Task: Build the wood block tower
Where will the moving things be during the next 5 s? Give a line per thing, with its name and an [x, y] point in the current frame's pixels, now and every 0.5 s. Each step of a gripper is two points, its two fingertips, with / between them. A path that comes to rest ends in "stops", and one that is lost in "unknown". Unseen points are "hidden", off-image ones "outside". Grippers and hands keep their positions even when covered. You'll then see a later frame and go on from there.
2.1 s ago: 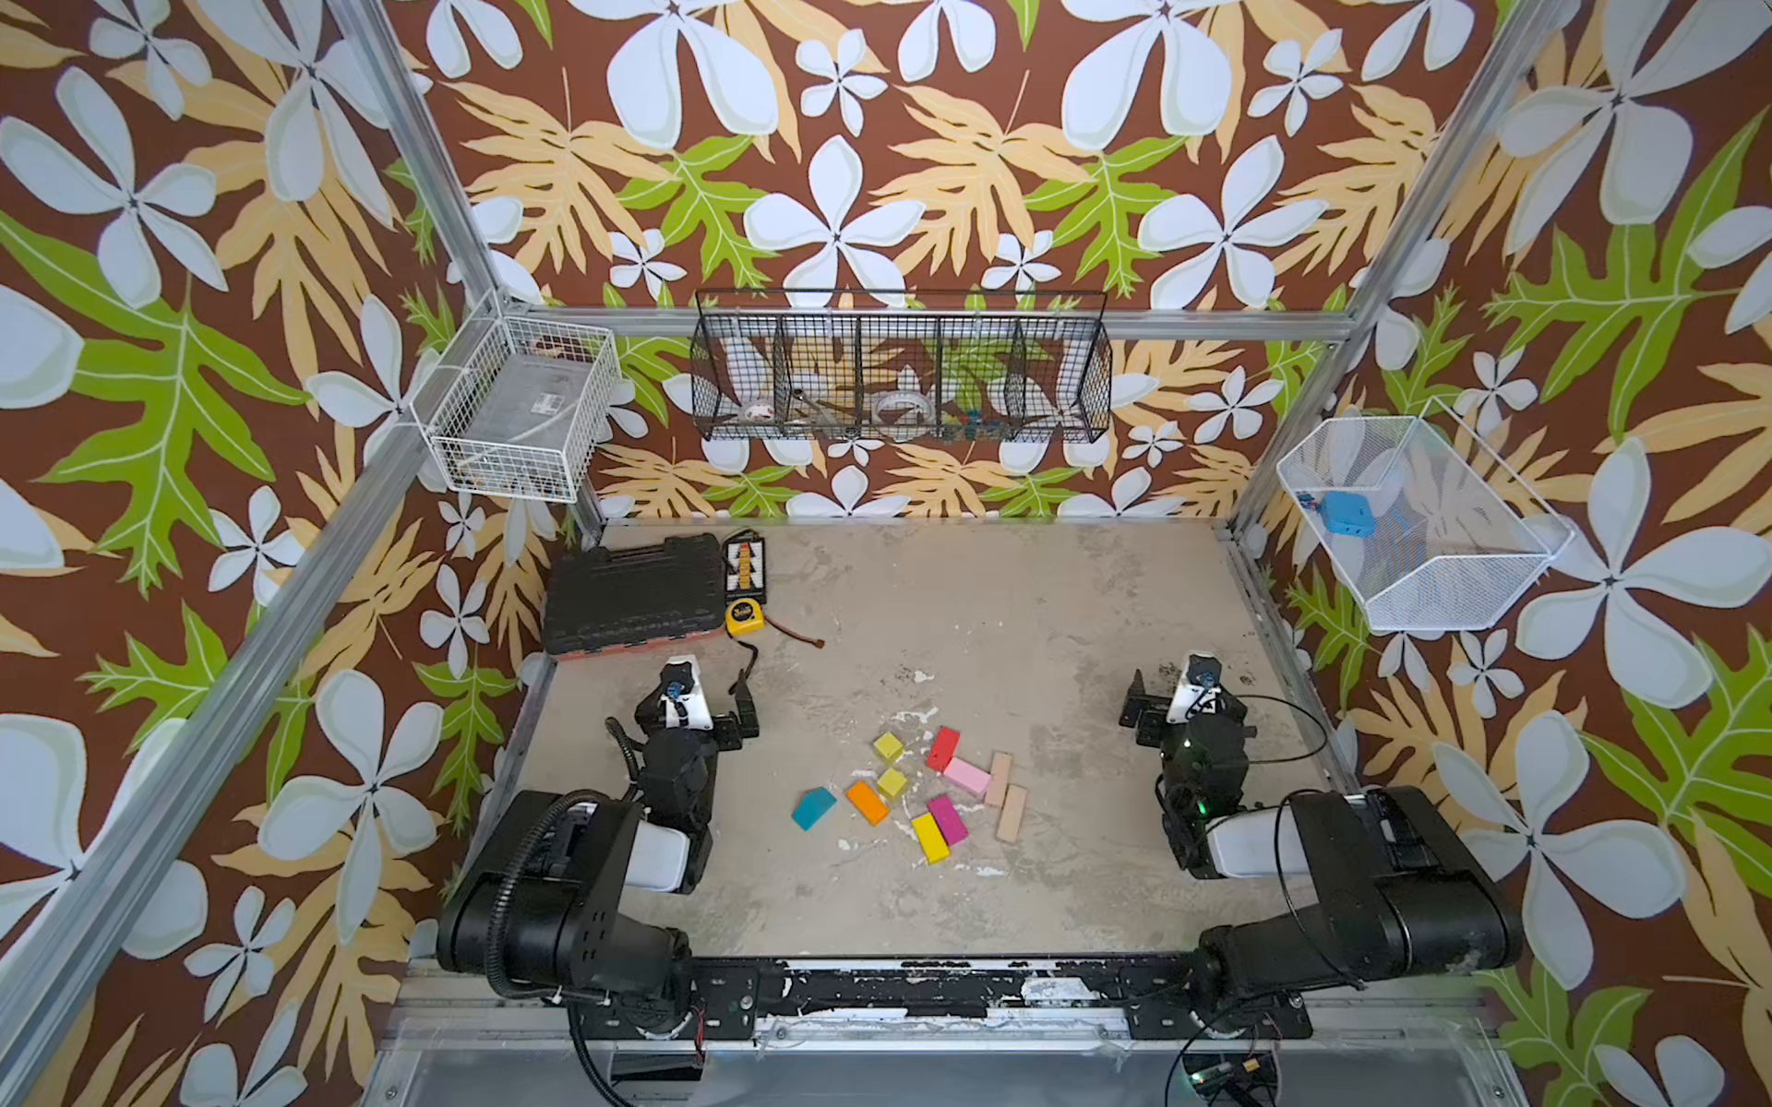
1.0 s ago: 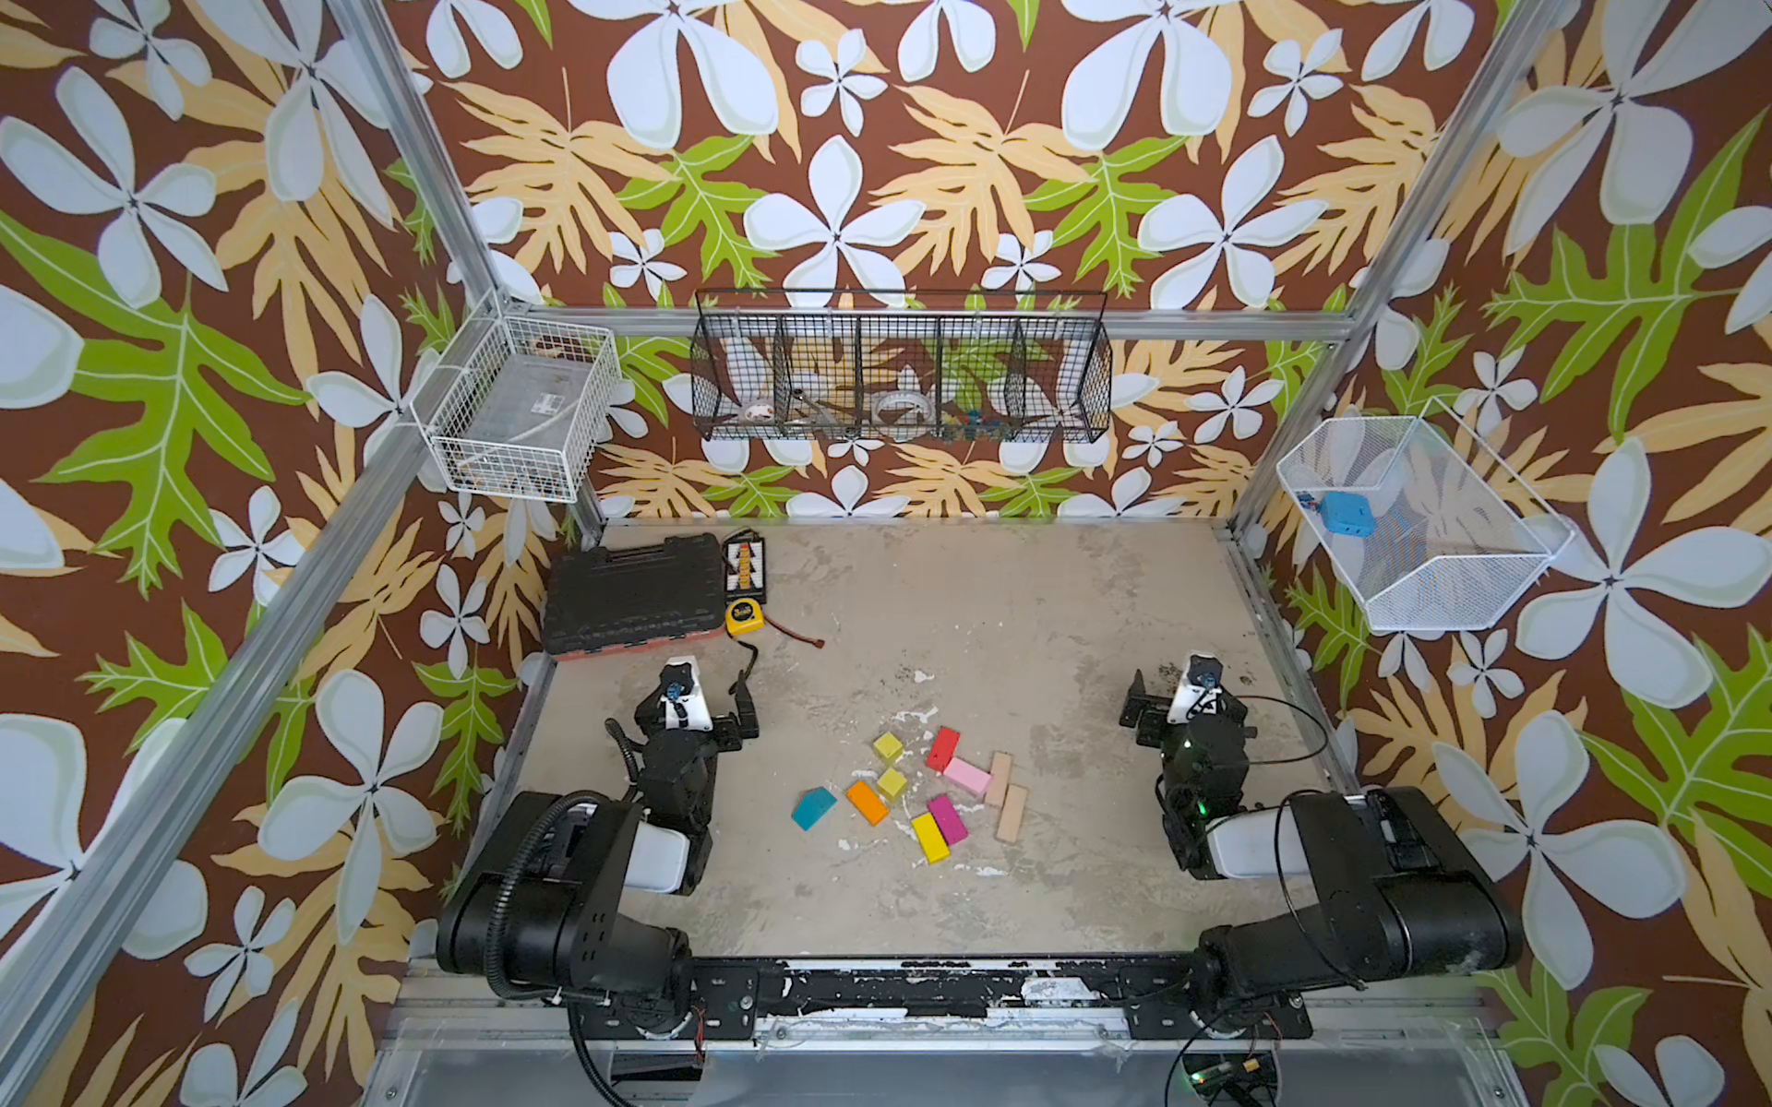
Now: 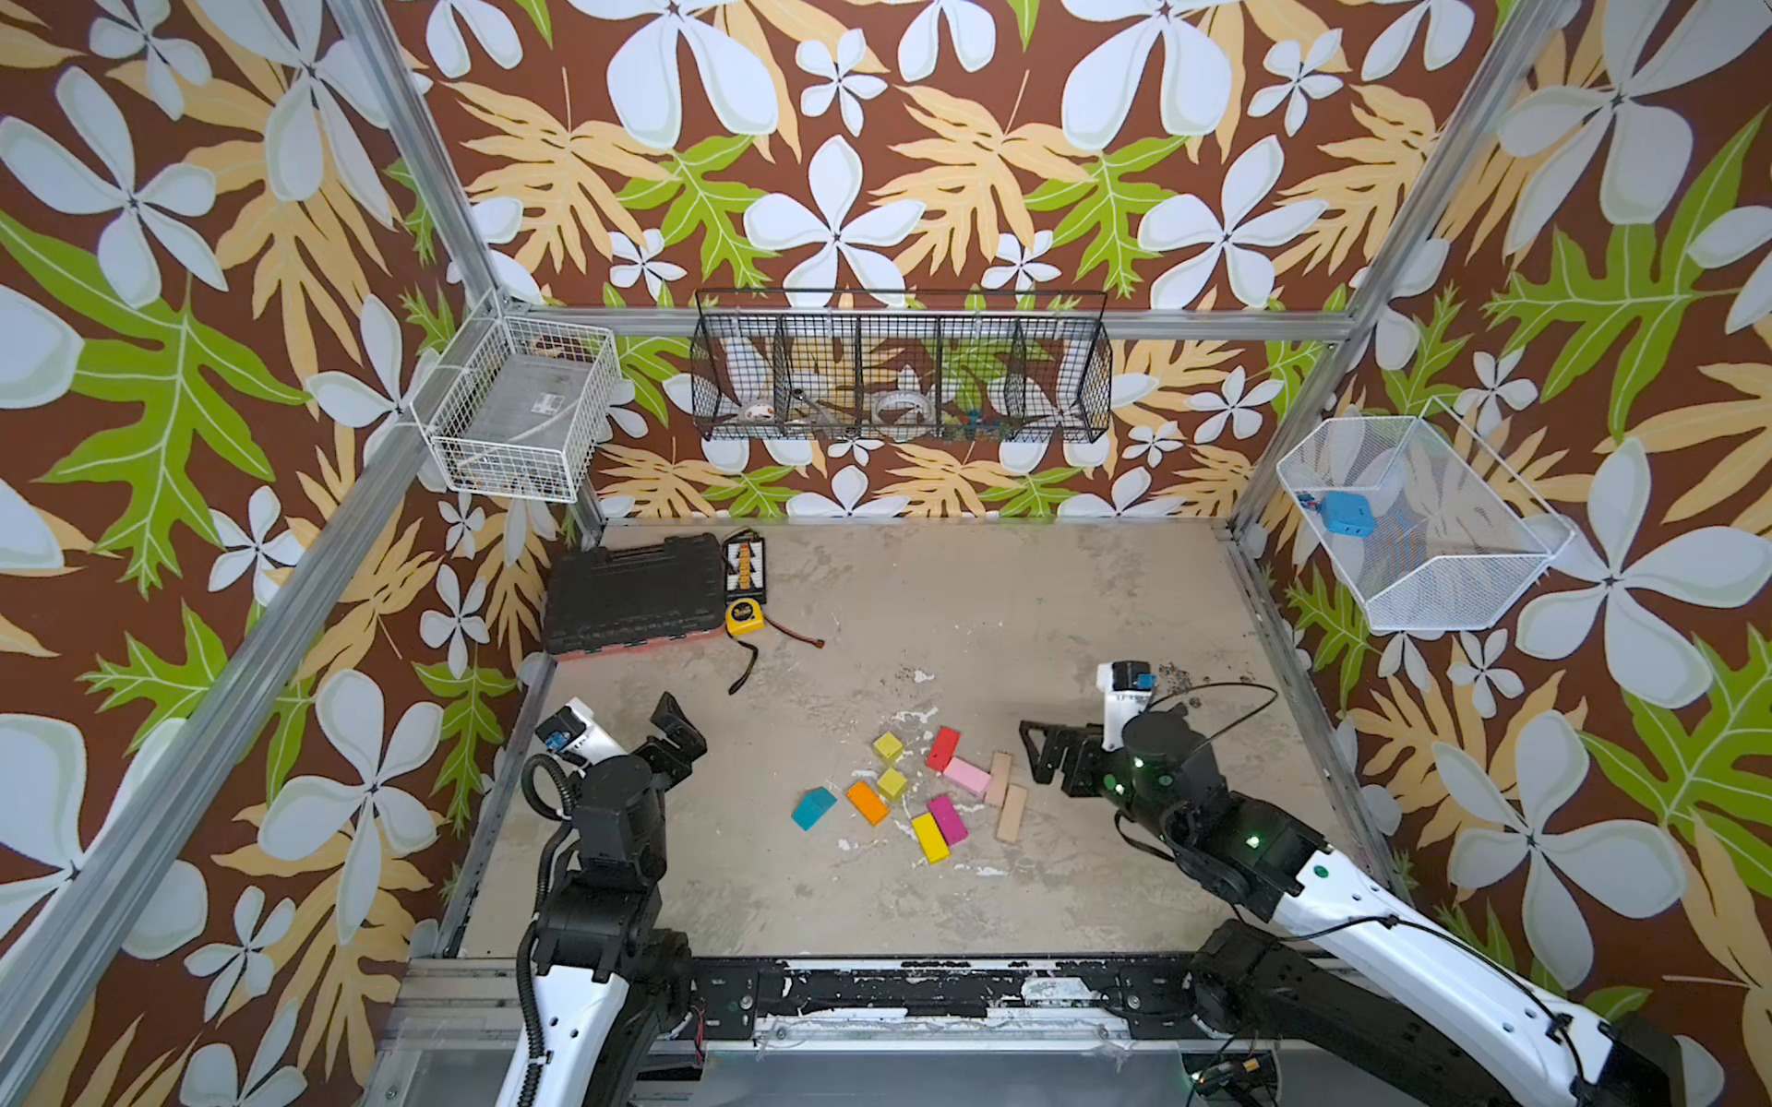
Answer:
robot's left gripper: [606, 744]/[671, 698] [619, 756]/[680, 711] [670, 736]/[731, 711] [691, 733]/[753, 715] stops
robot's right gripper: [1022, 726]/[1083, 729] [1035, 773]/[1096, 775] [1028, 794]/[1086, 793] [1025, 795]/[1082, 795] [1010, 814]/[1062, 812] [1002, 816]/[1044, 814] [1019, 812]/[1042, 810] [1036, 794]/[1047, 794] [1048, 685]/[1059, 686] stops

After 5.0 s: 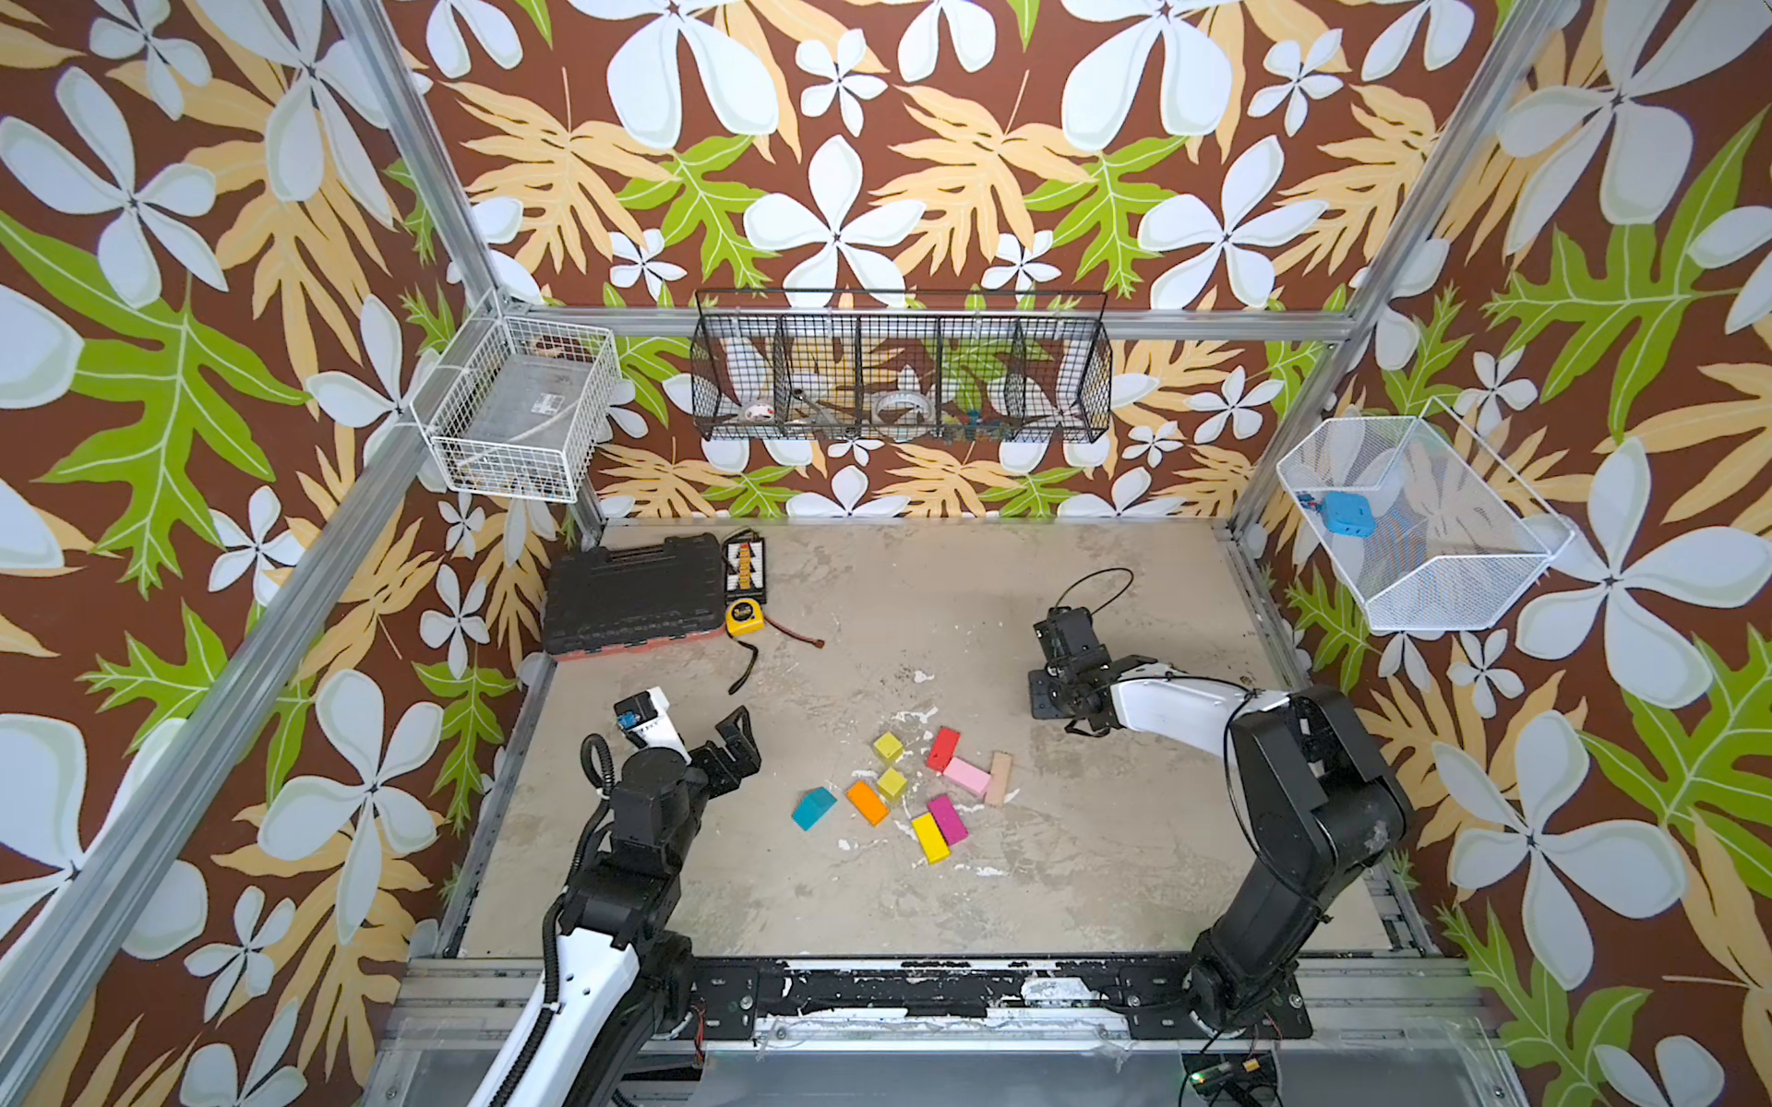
robot's right gripper: [1049, 692]/[1059, 692] [1040, 693]/[1068, 691] [1030, 694]/[1067, 697] [1002, 782]/[1043, 785] [977, 786]/[1020, 787] [981, 780]/[1019, 779] [996, 787]/[1027, 787] [1009, 780]/[1016, 779] [1012, 728]/[1022, 727] [1022, 700]/[1031, 699] [1022, 700]/[1032, 699]

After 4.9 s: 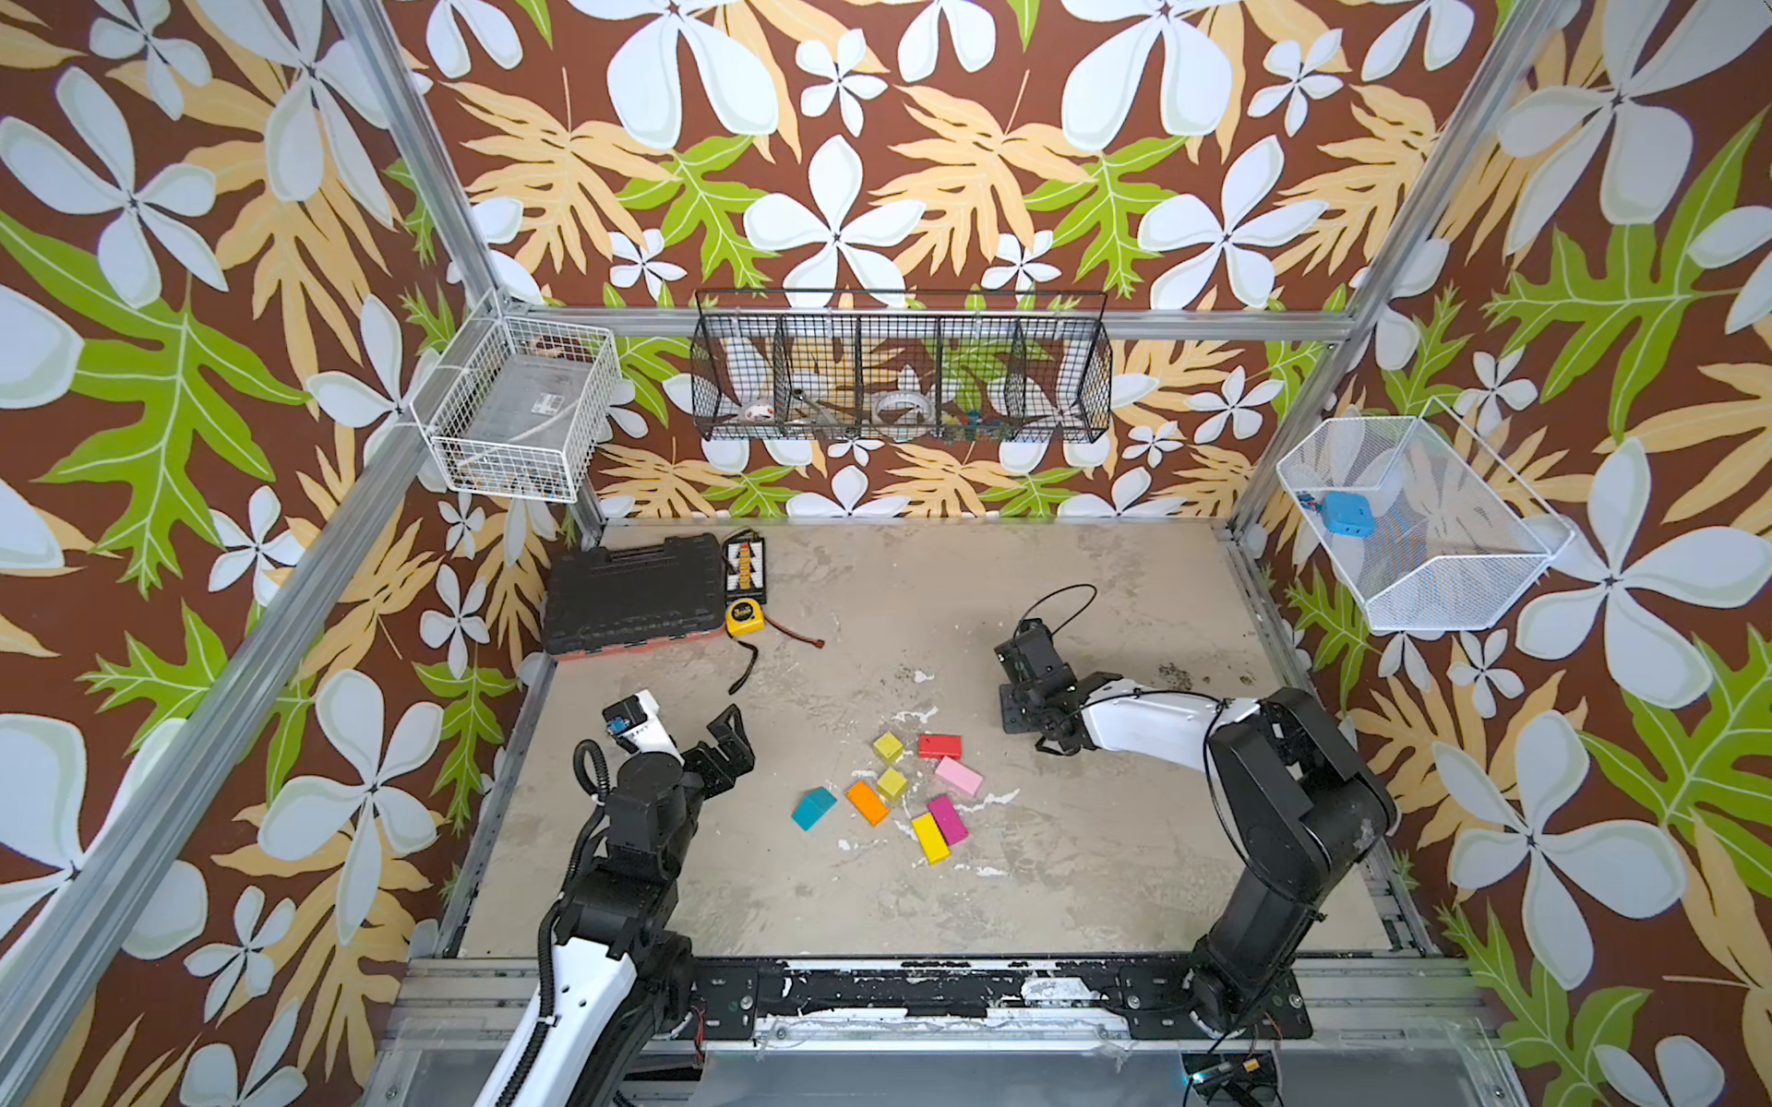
robot's right gripper: [1022, 701]/[1032, 700] [1020, 698]/[1043, 695] [1013, 697]/[1070, 693] [1014, 704]/[1070, 702] [1024, 706]/[1064, 705] [1028, 702]/[1059, 702] [1028, 708]/[1074, 708] [1039, 722]/[1082, 724] [1036, 719]/[1076, 721] [1019, 705]/[1071, 708] [1022, 703]/[1064, 704]

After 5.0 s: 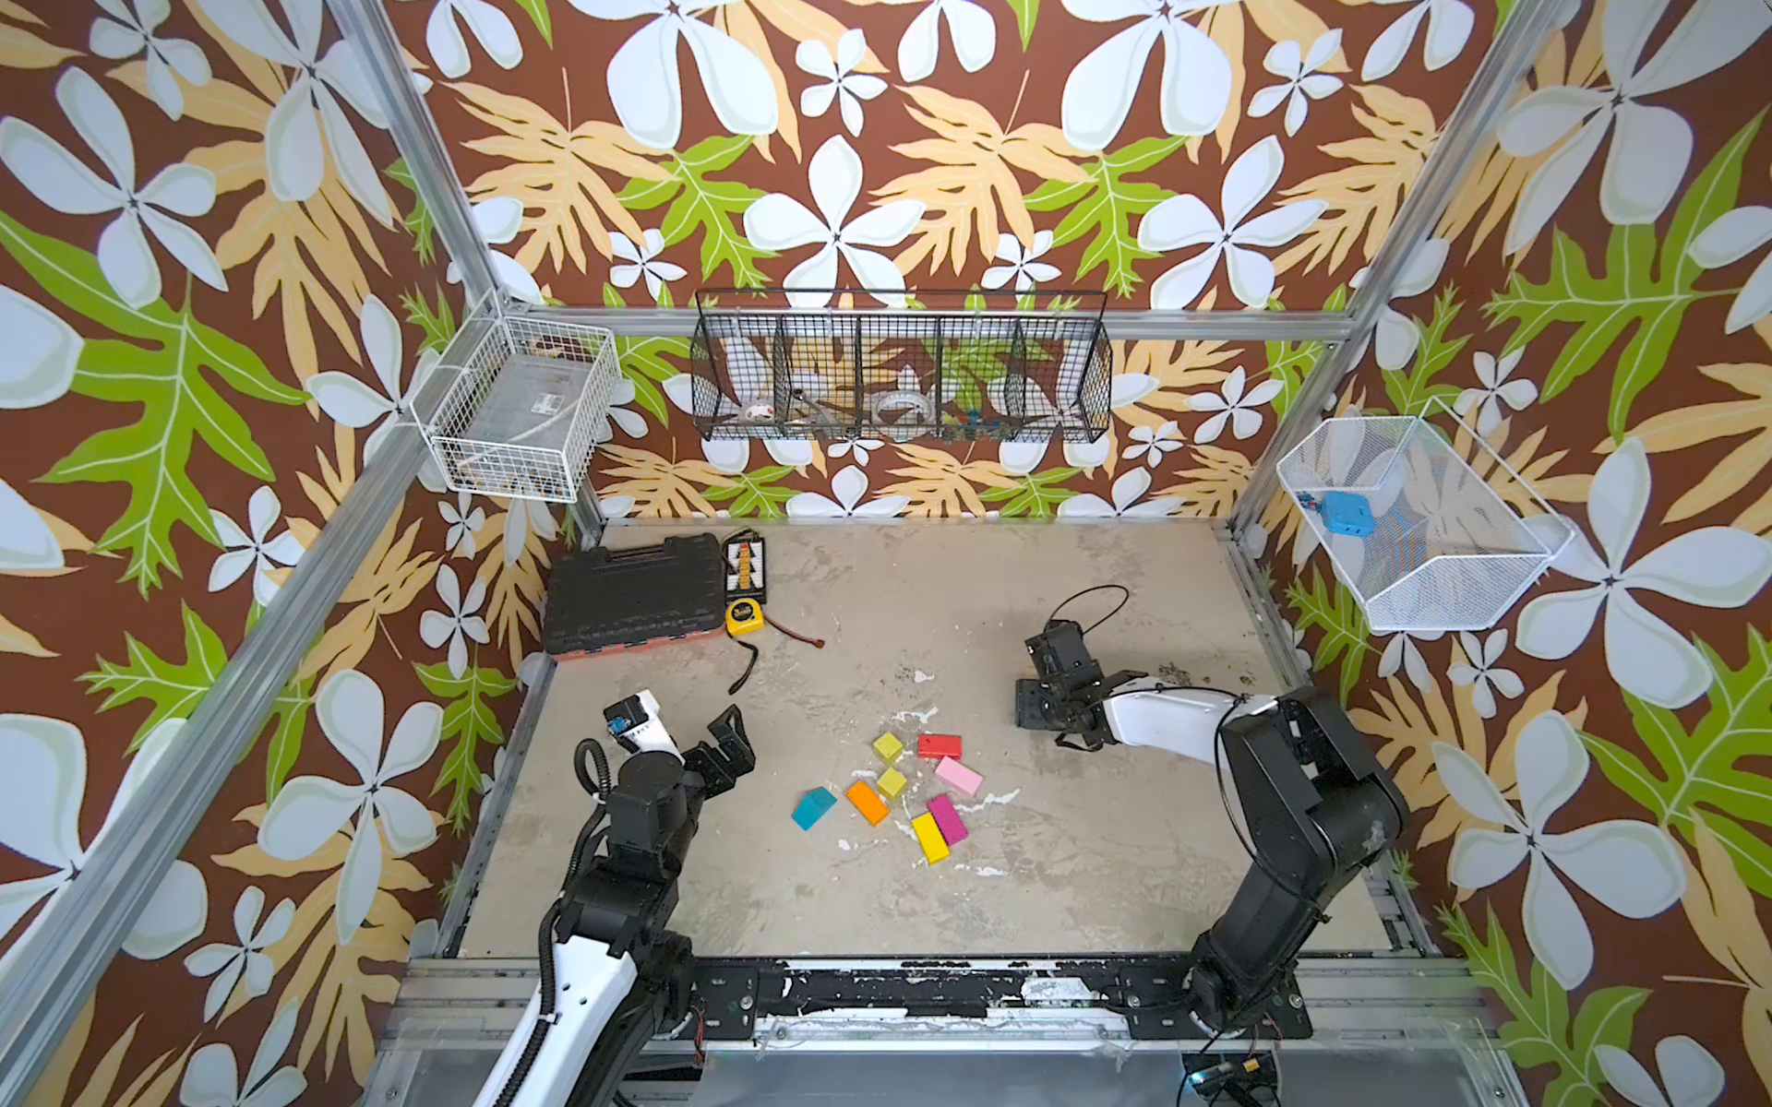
robot's left gripper: [675, 739]/[737, 710] [675, 739]/[737, 710] [675, 739]/[737, 710] [675, 739]/[737, 710] [675, 740]/[737, 710] [673, 744]/[736, 712] [693, 736]/[753, 712] [781, 735]/[842, 735] [885, 754]/[948, 773] [918, 768]/[975, 786] [839, 762]/[900, 770]
robot's right gripper: [1022, 703]/[1065, 705] [1023, 698]/[1059, 700] [1025, 697]/[1059, 699] [1024, 696]/[1060, 699] [1014, 683]/[1069, 686] [1023, 721]/[1083, 726] [982, 757]/[1045, 759] [1055, 715]/[1125, 733] [1169, 712]/[1230, 755] [1140, 695]/[1198, 732] [1038, 679]/[1094, 690]

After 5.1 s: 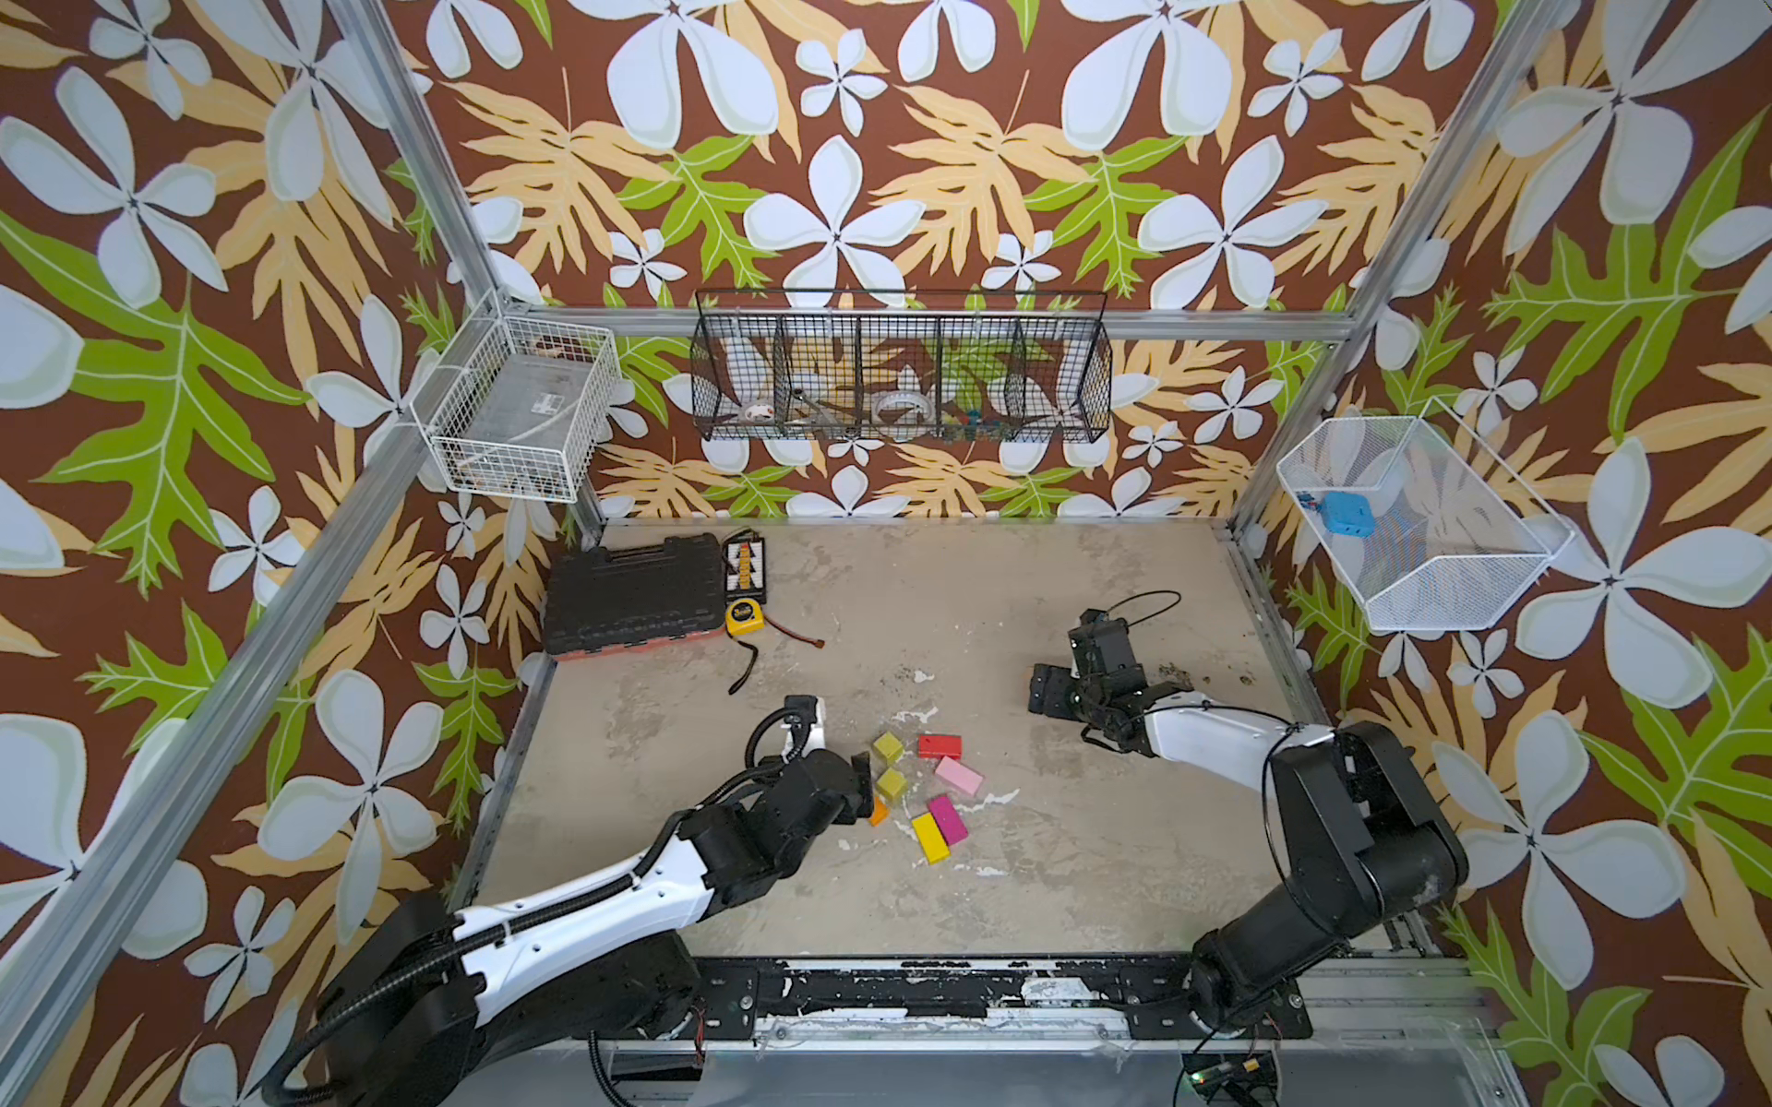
plain wooden block: [1036, 689] hidden hidden hidden hidden hidden hidden [983, 681] stops
robot's left gripper: [805, 757]/[868, 758] [747, 755]/[818, 747] [749, 757]/[821, 750] stops
robot's right gripper: [1032, 684]/[1086, 692] [1026, 692]/[1069, 696] [1025, 690]/[1062, 693] [1023, 685]/[1054, 690] [1006, 687]/[1035, 690] [975, 685]/[1007, 687] [970, 690]/[1014, 693] [1004, 692]/[1045, 695] [1003, 715]/[1038, 717] stops

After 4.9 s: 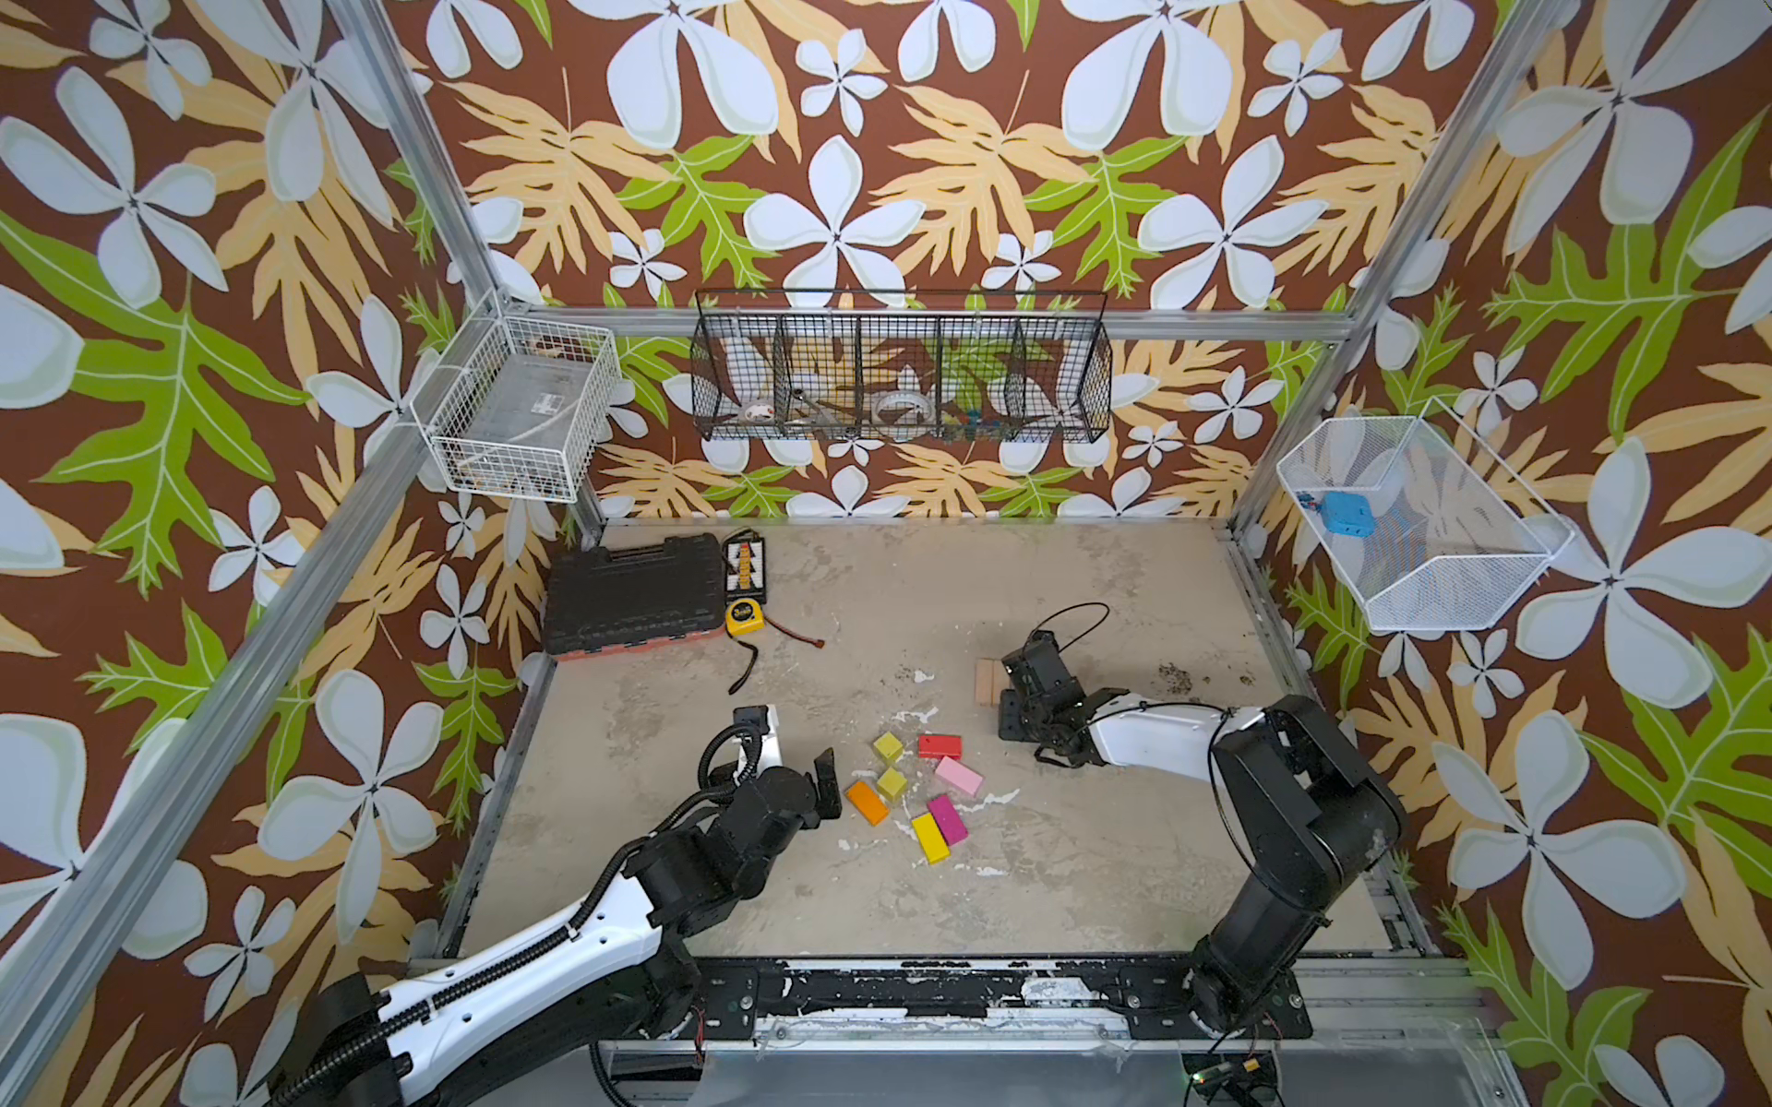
robot's left gripper: [758, 759]/[831, 754] [758, 759]/[831, 754] [858, 762]/[922, 777] [925, 771]/[991, 795] [943, 779]/[1004, 805] [926, 770]/[989, 793] [947, 763]/[999, 784] [951, 762]/[1002, 782] [949, 759]/[1003, 790] [968, 767]/[1013, 798] [965, 768]/[1011, 801]
robot's right gripper: [1004, 711]/[1034, 713] [1009, 707]/[1039, 710] [1122, 672]/[1160, 688] [1144, 679]/[1189, 704] stops

